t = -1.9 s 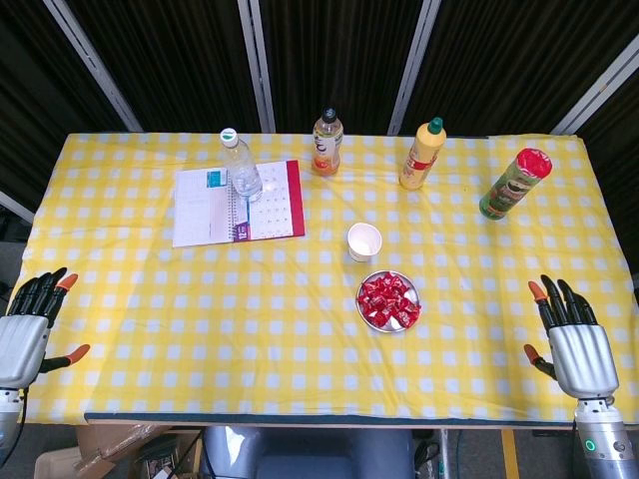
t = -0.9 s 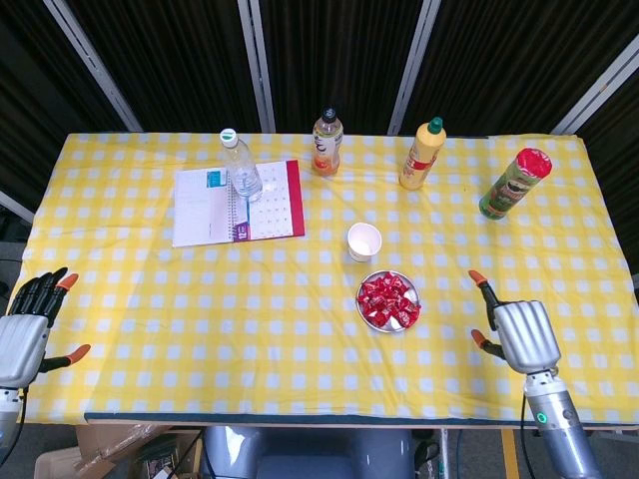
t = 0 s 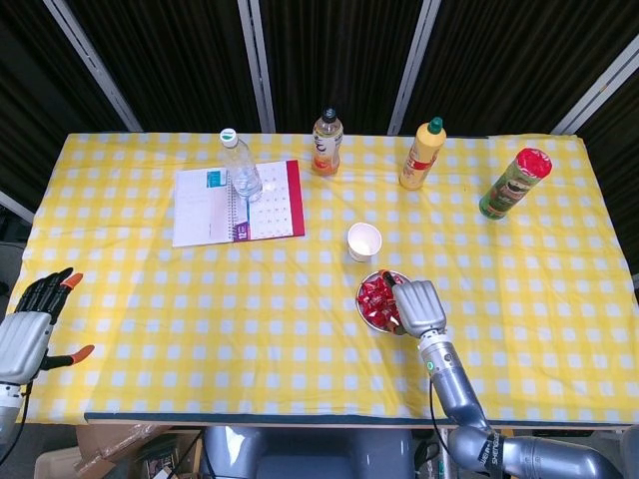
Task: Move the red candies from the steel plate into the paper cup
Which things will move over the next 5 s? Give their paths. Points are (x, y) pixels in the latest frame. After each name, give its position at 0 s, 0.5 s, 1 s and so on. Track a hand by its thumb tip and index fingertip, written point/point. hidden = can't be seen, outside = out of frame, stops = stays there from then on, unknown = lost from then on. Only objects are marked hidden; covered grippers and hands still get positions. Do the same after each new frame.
red wrapped candy: (372, 289) (371, 289) (375, 296) (377, 298) (376, 281) (369, 250) (356, 233) (353, 235) (359, 242) stops
right robot hand: (389, 323)/(380, 271) (382, 317)/(379, 271) (384, 312)/(382, 286) (385, 309)/(383, 292) (383, 292)/(383, 277) (377, 259)/(377, 245) (365, 242)/(364, 229) (360, 242)/(360, 229) (356, 244)/(352, 223) (350, 249)/(346, 204) (360, 272)/(357, 222)

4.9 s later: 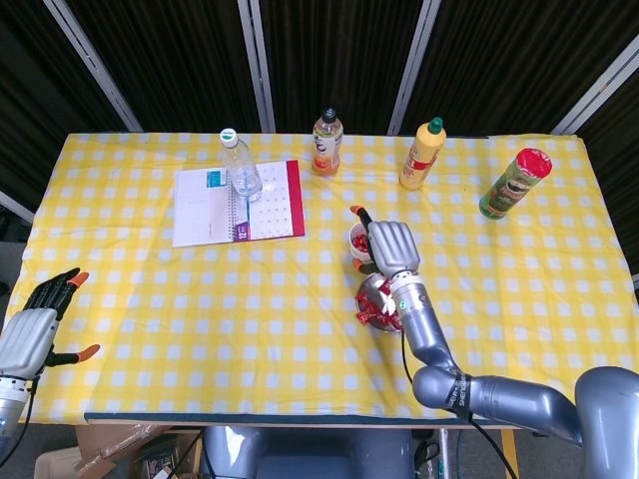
red wrapped candy: (388, 285) (388, 285) (388, 285) (389, 286) (390, 301) (389, 293) (383, 274) (369, 243) (362, 233) (359, 237) (359, 237)
red wrapped candy: (399, 321) (399, 321) (399, 320) (397, 316) (394, 313) (391, 310) stops
right robot hand: (353, 259)/(351, 209) (384, 324)/(377, 276) (394, 325)/(389, 283) (399, 323)/(396, 291) (399, 321)/(397, 300) (394, 305)/(392, 286) (385, 283)/(383, 263) (372, 254)/(369, 233) (364, 242)/(363, 223) (360, 247)/(359, 224) (360, 249)/(357, 218)

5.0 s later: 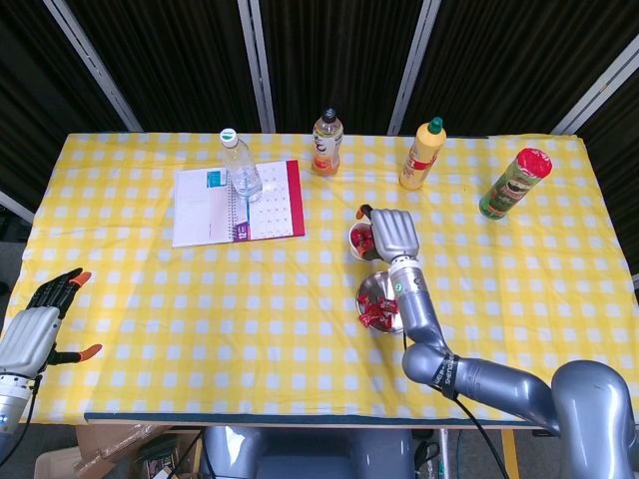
red wrapped candy: (368, 318) (368, 318) (368, 318) (368, 318) (367, 318) (368, 316) (368, 315) (371, 303) (373, 265) (367, 243) (367, 241)
right robot hand: (360, 249)/(357, 218) (359, 261)/(357, 229) (382, 323)/(375, 287) (383, 328)/(376, 296) (378, 325)/(371, 300) (374, 323)/(370, 304) (373, 322)/(369, 304) (378, 309)/(373, 292) (377, 272)/(374, 254) (369, 249)/(367, 232) (368, 245)/(364, 222)

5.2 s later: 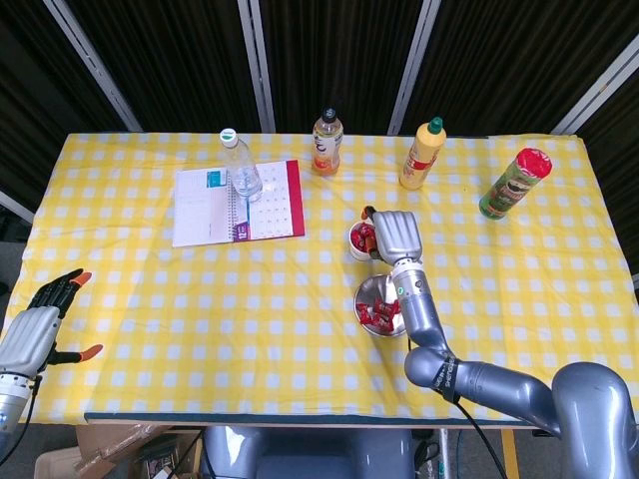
red wrapped candy: (381, 321) (381, 321) (381, 321) (381, 321) (381, 321) (380, 319) (378, 312) (373, 280) (367, 247) stops
right robot hand: (368, 245)/(363, 219) (365, 275)/(364, 247) (385, 324)/(378, 294) (388, 330)/(384, 302) (386, 329)/(383, 303) (383, 327)/(381, 306) (381, 319)/(380, 301) (377, 287)/(375, 271) (371, 254)/(368, 238) (368, 247)/(364, 218) (374, 261)/(375, 231)

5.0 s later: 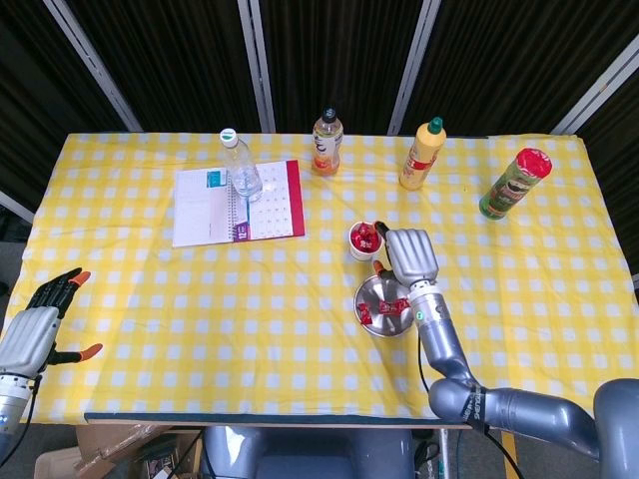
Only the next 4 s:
red wrapped candy: (364, 313) (364, 313) (364, 313) (364, 313) (361, 312) (363, 274) (360, 244) (358, 235) (357, 234)
right robot hand: (374, 261)/(375, 231) (393, 312)/(387, 285) (372, 326)/(366, 300) (368, 322)/(362, 302) (363, 318)/(360, 302) (363, 281)/(363, 264) (362, 253)/(361, 235) (361, 245)/(359, 214) (376, 252)/(373, 210)

